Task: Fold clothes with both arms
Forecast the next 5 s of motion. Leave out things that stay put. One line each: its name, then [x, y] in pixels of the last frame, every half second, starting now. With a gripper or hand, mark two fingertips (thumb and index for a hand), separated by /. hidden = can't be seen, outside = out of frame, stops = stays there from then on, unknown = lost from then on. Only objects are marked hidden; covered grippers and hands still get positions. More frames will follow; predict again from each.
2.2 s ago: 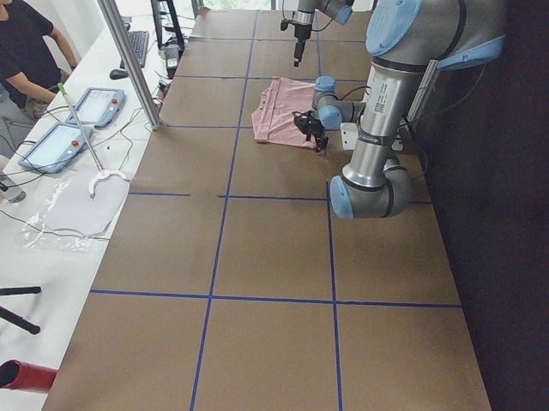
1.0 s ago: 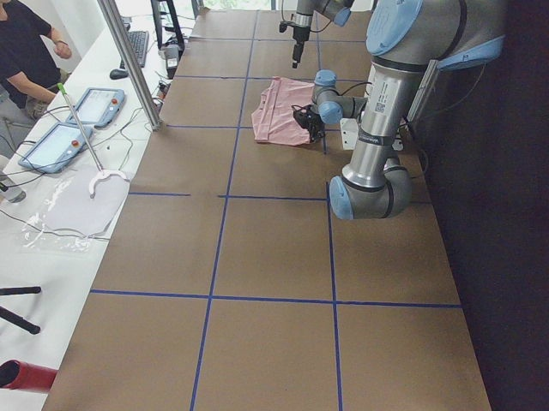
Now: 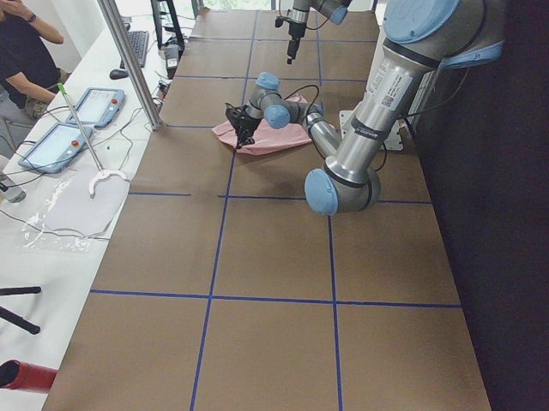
pink shirt: [268, 128] [258, 132] [248, 135] stops
human hand on the right: [5, 8]/[2, 3] [5, 9]/[1, 4] [4, 10]/[1, 5] [19, 25]/[17, 22] [48, 53]/[49, 54] [68, 72]/[71, 76] stops
robot's left gripper: [240, 149]/[240, 149] [203, 140]/[203, 140] [192, 136]/[192, 134] [186, 140]/[185, 134] [206, 149]/[204, 132] [254, 152]/[247, 135] [291, 156]/[280, 142] [296, 163]/[284, 150] [298, 165]/[287, 153] [296, 163]/[291, 157] [295, 158]/[294, 157]

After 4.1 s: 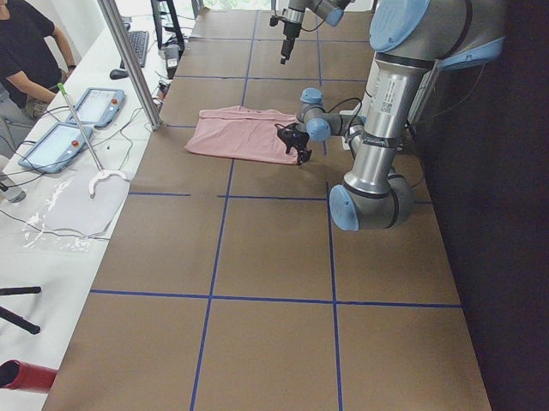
robot's left gripper: [299, 165]/[288, 154] [295, 161]/[293, 159] [295, 155]/[295, 155] stops
robot's right gripper: [283, 65]/[287, 61] [283, 65]/[287, 61] [283, 66]/[287, 62] [287, 82]/[294, 77] [288, 101]/[298, 94] [286, 114]/[297, 106] [288, 120]/[299, 112] [290, 122]/[300, 113] [290, 123]/[301, 113] [292, 123]/[299, 115] [293, 122]/[297, 118]

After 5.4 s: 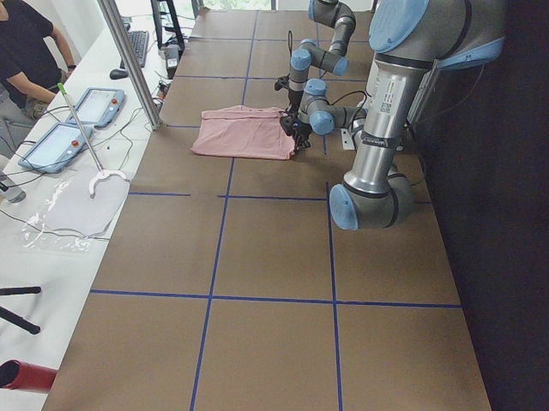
pink shirt: [245, 134] [252, 132] [259, 130] [261, 129] [257, 129] [254, 129] [247, 131] [242, 131] [239, 130] stops
robot's left gripper: [296, 152]/[296, 151] [297, 147]/[297, 146] [306, 136]/[305, 135] [314, 131]/[314, 131] [299, 128]/[299, 127] [286, 129]/[286, 129] [260, 127]/[259, 127] [214, 138]/[212, 134] [211, 144]/[204, 127] [207, 148]/[203, 128] [182, 174]/[187, 153]
robot's right gripper: [294, 120]/[294, 120] [294, 117]/[294, 117] [303, 108]/[304, 108] [305, 106]/[305, 105] [291, 100]/[291, 99] [278, 104]/[279, 103] [252, 105]/[253, 104] [221, 107]/[224, 106] [205, 99]/[217, 94] [200, 71]/[210, 65] [214, 20]/[217, 10]

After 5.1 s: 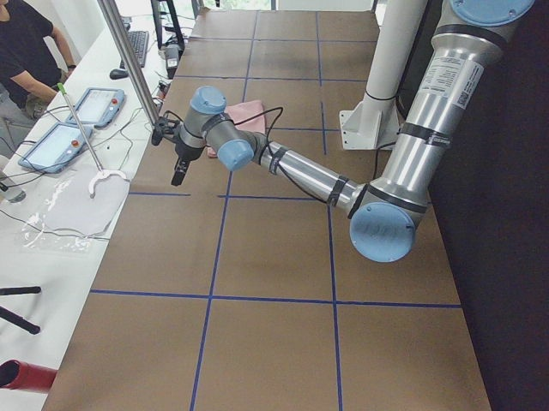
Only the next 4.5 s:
robot's left gripper: [174, 184]/[181, 163] [167, 233]/[186, 213] [204, 268]/[223, 244] [224, 295]/[239, 269] [228, 298]/[242, 271] [229, 298]/[243, 271] [230, 299]/[244, 271] [241, 298]/[248, 269] [244, 294]/[250, 264] [244, 295]/[250, 265]
robot's right gripper: [219, 9]/outside outside outside outside [266, 6]/outside [266, 9]/[266, 2] [269, 7]/[270, 1] stops

